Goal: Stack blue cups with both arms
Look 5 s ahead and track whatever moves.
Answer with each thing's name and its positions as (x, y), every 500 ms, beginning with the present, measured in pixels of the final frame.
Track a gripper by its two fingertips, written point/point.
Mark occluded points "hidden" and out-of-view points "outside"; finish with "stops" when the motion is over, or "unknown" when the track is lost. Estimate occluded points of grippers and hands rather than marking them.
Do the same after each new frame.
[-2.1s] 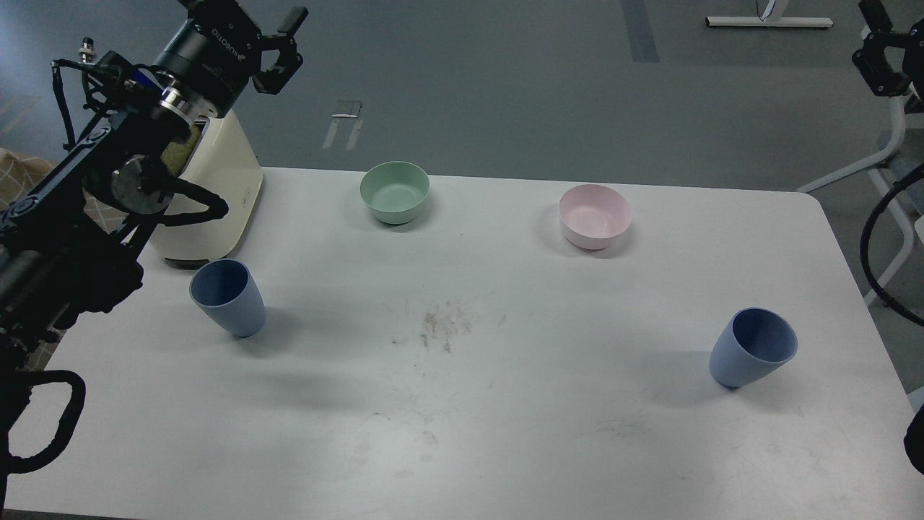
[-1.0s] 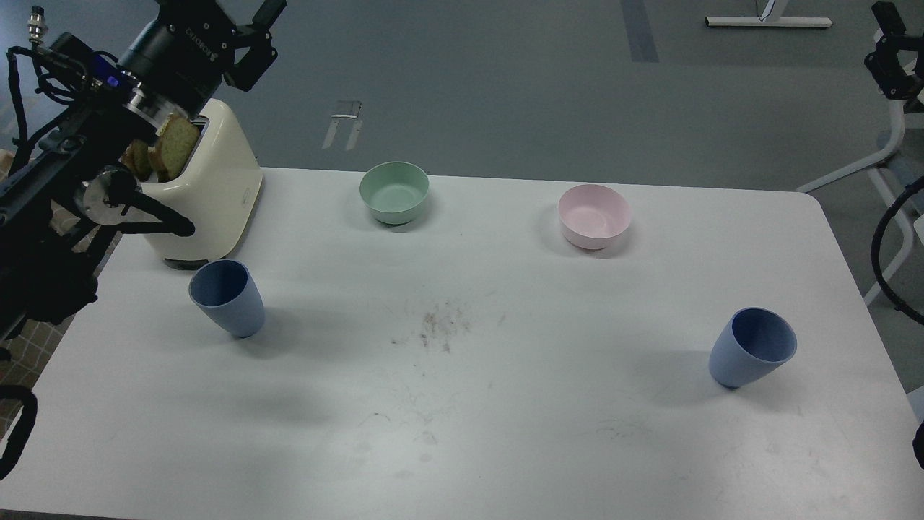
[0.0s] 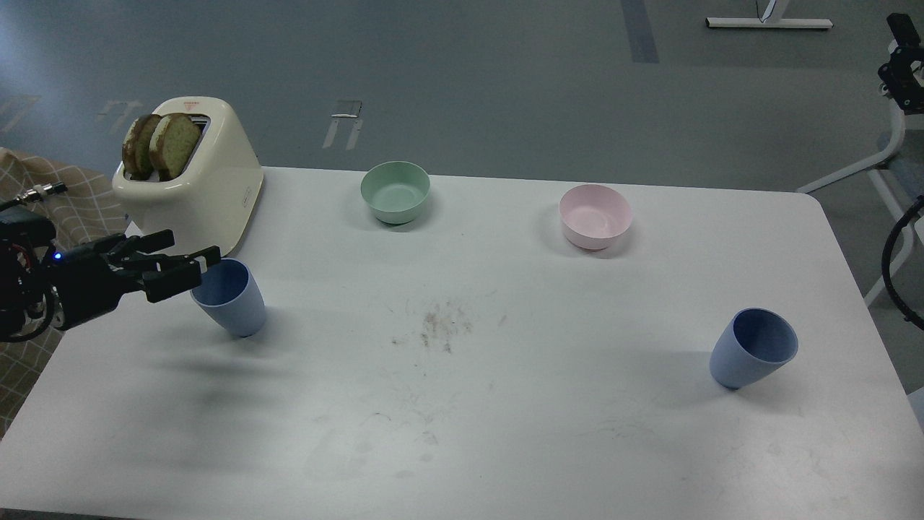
blue cup: (228, 298) (228, 298) (238, 286) (267, 249) (296, 213) (409, 241) (472, 284) (470, 287) stops
robot's left gripper: (217, 252)/(176, 238) (210, 262)/(190, 256) (211, 268)/(202, 266) (210, 254)/(208, 253) (283, 179)/(280, 177) (449, 218)/(447, 216) (471, 250)/(468, 247) (471, 254)/(467, 248) (474, 260)/(455, 238) (446, 126)/(412, 132) outside
robot's right gripper: outside/(900, 11) outside/(904, 10) outside/(910, 12) outside/(911, 13) outside outside outside outside outside outside outside

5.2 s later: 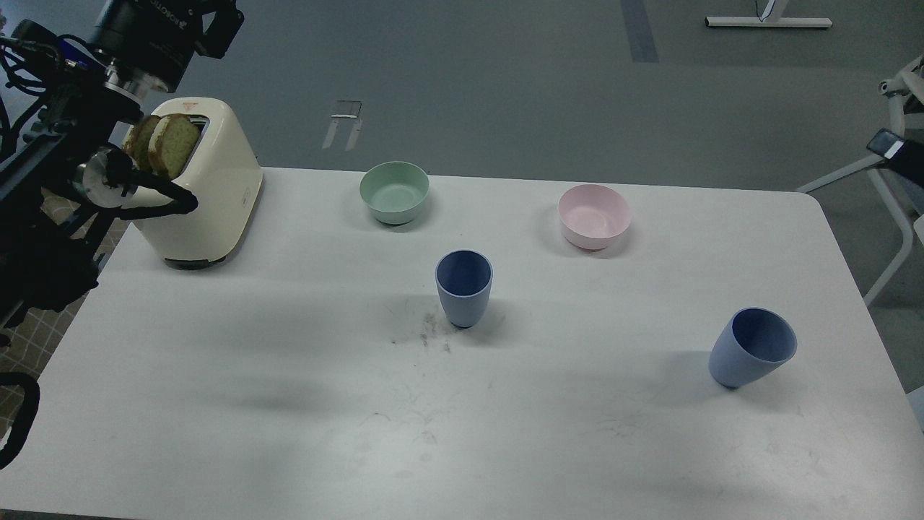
blue cup: (752, 348) (752, 348) (752, 348) (753, 316) (754, 218) (660, 161) (496, 191) (472, 234) (470, 248) (467, 261) (465, 267)
robot's right gripper: (879, 137)/outside (781, 295)/(845, 288) (772, 333)/(814, 329) (768, 328)/(775, 328) (779, 317)/(779, 317) (705, 93)/(705, 93) (509, 172)/(509, 172) (491, 211)/(491, 211) (490, 239)/(490, 239) (494, 240)/(495, 240) (480, 242)/(484, 240)

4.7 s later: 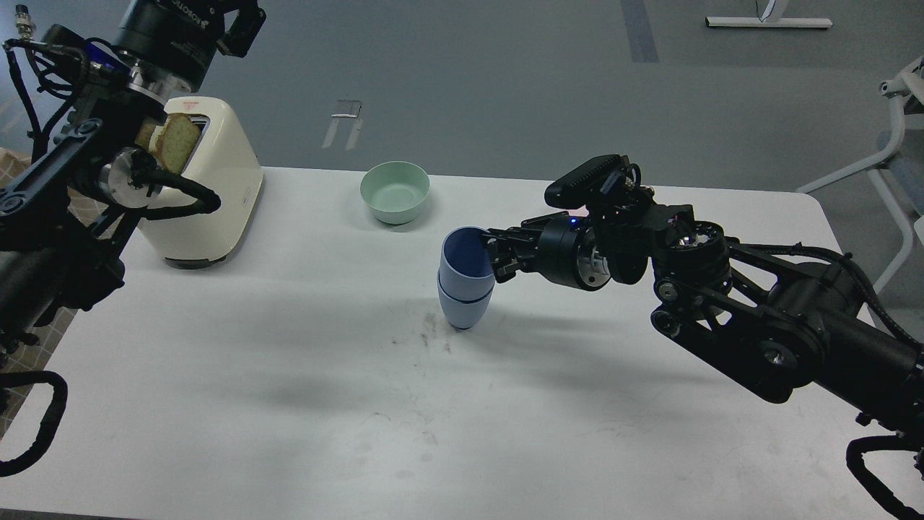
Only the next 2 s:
robot's right gripper: (487, 241)/(488, 241) (479, 243)/(487, 238) (470, 247)/(496, 232) (492, 91)/(548, 89) outside

